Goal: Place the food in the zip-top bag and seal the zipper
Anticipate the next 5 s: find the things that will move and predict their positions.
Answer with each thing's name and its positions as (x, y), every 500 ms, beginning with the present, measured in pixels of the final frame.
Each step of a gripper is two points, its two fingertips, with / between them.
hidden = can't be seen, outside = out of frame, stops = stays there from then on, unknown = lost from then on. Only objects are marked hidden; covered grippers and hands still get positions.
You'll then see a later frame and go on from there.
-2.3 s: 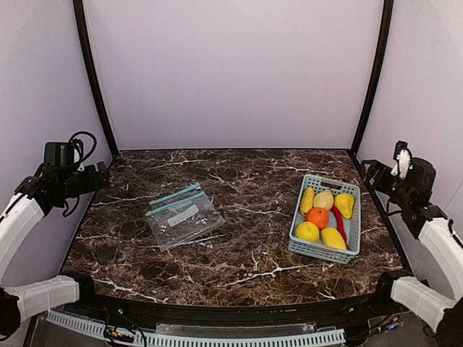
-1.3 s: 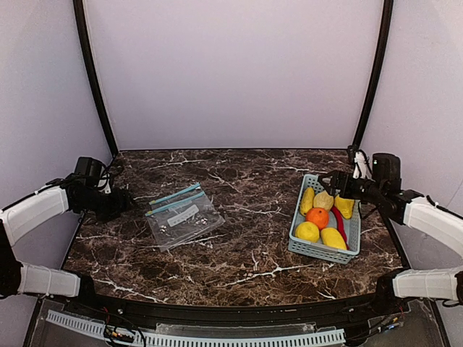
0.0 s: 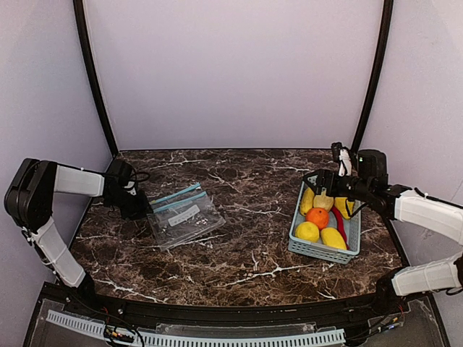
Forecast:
large clear zip-top bag with blue zipper: (186, 220) (187, 220) (187, 220) (187, 220) (187, 220) (187, 220) (187, 220) (187, 220) (188, 220) (198, 213) (205, 198)
small clear zip-top bag with blue zipper: (181, 206) (182, 206) (182, 206) (182, 206) (182, 206) (182, 206) (182, 206) (182, 206) (183, 206) (199, 201) (214, 196)
left gripper: (150, 207)/(152, 213) (151, 207)/(151, 215) (152, 207)/(151, 213) (149, 211)/(149, 215) (148, 215)/(148, 220) (155, 215)/(154, 219) (152, 212)/(151, 215) (149, 213)/(149, 217) (149, 213)/(148, 217) (151, 206)/(151, 208) (163, 196)/(163, 199)
right gripper: (303, 177)/(312, 188) (303, 177)/(311, 188) (280, 178)/(288, 186) (238, 193)/(241, 200) (222, 215)/(220, 222) (230, 220)/(228, 227) (231, 223)/(228, 229) (224, 221)/(222, 226) (221, 218)/(220, 222) (226, 203)/(226, 206) (231, 178)/(231, 181)

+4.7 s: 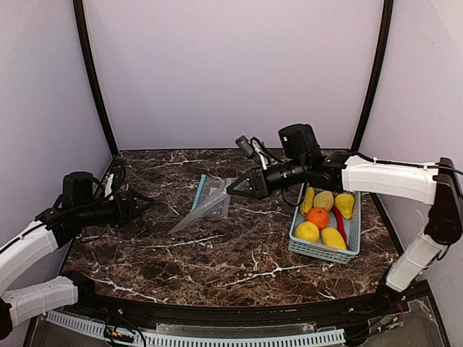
large clear zip-top bag with blue zipper: (205, 206) (205, 195) (208, 197) (213, 200) (213, 193) (213, 183) (213, 173) (219, 172) (245, 188) (258, 190) (260, 187)
left gripper: (154, 200)/(154, 203) (167, 194)/(167, 196) (184, 194)/(183, 197) (201, 195)/(200, 198) (203, 189)/(202, 192) (200, 181)/(200, 184) (198, 172)/(198, 176) (189, 177)/(189, 180) (186, 189)/(185, 193) (218, 215)/(217, 221) (244, 213)/(243, 220)
right gripper: (226, 189)/(227, 192) (232, 173)/(233, 176) (232, 171)/(233, 175) (231, 171)/(232, 174) (233, 178)/(234, 181) (237, 187)/(237, 190) (240, 196)/(241, 199) (244, 192)/(244, 196) (251, 193)/(252, 196) (254, 187)/(255, 190) (256, 183)/(256, 186)

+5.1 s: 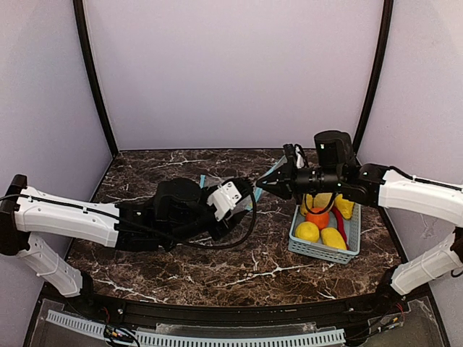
large clear zip-top bag with blue zipper: (260, 187) (260, 187) (251, 204) (245, 231) (244, 243) (245, 243) (244, 243) (243, 241) (238, 232) (232, 223) (217, 208)
left gripper: (247, 205)/(246, 213) (247, 202)/(246, 206) (228, 178)/(227, 181) (215, 200)/(215, 203) (211, 211)/(211, 214) (213, 215)/(213, 218) (212, 214)/(212, 217) (212, 213)/(212, 216) (207, 200)/(207, 203) (199, 186)/(199, 189) (186, 171)/(186, 173)
right gripper: (256, 182)/(257, 185) (254, 180)/(259, 187) (278, 161)/(282, 173) (254, 187)/(254, 199) (234, 202)/(233, 212) (221, 208)/(221, 214) (218, 209)/(218, 213) (216, 207)/(217, 211) (221, 200)/(221, 204) (225, 196)/(225, 200) (228, 195)/(229, 199)

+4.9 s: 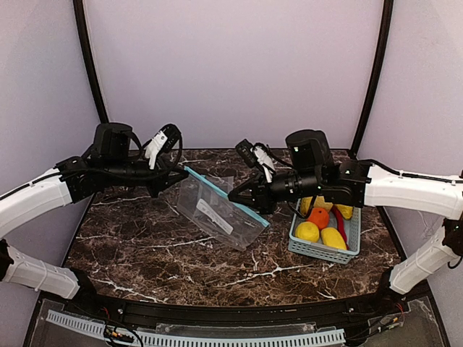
large clear zip-top bag with blue zipper: (219, 209) (204, 199) (197, 194) (203, 209) (211, 229) (213, 229) (210, 227) (209, 225) (220, 214) (228, 204) (225, 202)
left gripper: (188, 172)/(188, 175) (175, 161)/(175, 164) (168, 157)/(168, 160) (184, 174)/(184, 177) (195, 189)/(195, 192) (195, 190)/(195, 193) (195, 190)/(195, 193) (194, 188)/(194, 191) (194, 173)/(193, 177) (226, 177)/(226, 180) (226, 186)/(226, 189)
right gripper: (228, 195)/(229, 199) (231, 196)/(232, 199) (234, 196)/(234, 200) (235, 201)/(236, 206) (227, 210)/(228, 215) (222, 217)/(223, 221) (221, 216)/(222, 220) (221, 214)/(223, 219) (229, 204)/(231, 207) (232, 194)/(234, 197) (229, 193)/(231, 197)

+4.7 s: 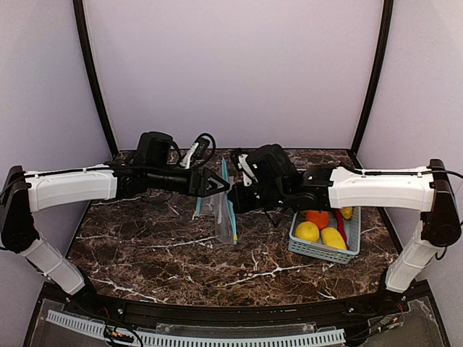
large clear zip-top bag with blue zipper: (226, 204) (225, 202) (225, 199) (224, 197) (222, 192) (215, 187) (210, 184) (205, 182) (201, 181) (216, 195) (231, 196)
left gripper: (229, 184)/(229, 188) (225, 186)/(225, 190) (220, 189)/(220, 192) (215, 191)/(215, 194) (209, 188)/(209, 191) (207, 187)/(207, 190) (205, 185)/(205, 188) (202, 183)/(202, 185) (201, 180)/(201, 183) (216, 193)/(216, 196) (224, 195)/(223, 198)
right gripper: (227, 194)/(229, 197) (230, 193)/(232, 197) (234, 193)/(235, 197) (237, 192)/(238, 197) (250, 188)/(252, 194) (260, 185)/(265, 194) (274, 194)/(277, 205) (289, 209)/(289, 220) (304, 223)/(300, 234) (307, 218)/(304, 227) (305, 203)/(301, 215)

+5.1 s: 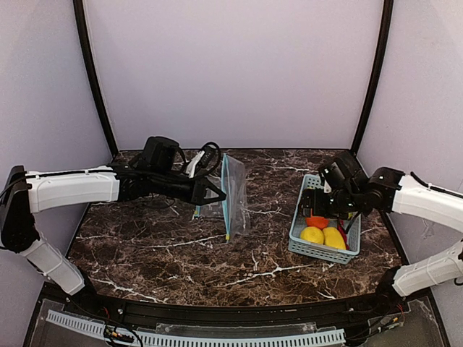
large clear zip-top bag with blue zipper: (235, 196) (231, 198) (228, 200) (228, 199) (225, 198) (227, 200) (227, 200) (222, 200) (212, 186) (214, 193) (214, 195)
left gripper: (226, 195)/(225, 198) (225, 197)/(225, 200) (225, 198)/(225, 201) (224, 198)/(223, 201) (213, 197)/(212, 200) (216, 192)/(216, 196) (220, 192)/(220, 200) (212, 198)/(211, 202) (194, 180)/(193, 183) (202, 184)/(201, 187) (203, 192)/(203, 194)
right gripper: (304, 199)/(300, 211) (261, 192)/(262, 203) (223, 187)/(227, 197) (226, 191)/(227, 196) (230, 191)/(230, 195) (226, 191)/(226, 195) (220, 192)/(221, 196) (220, 192)/(221, 196) (228, 190)/(229, 194) (232, 188)/(233, 192) (228, 189)/(230, 195)

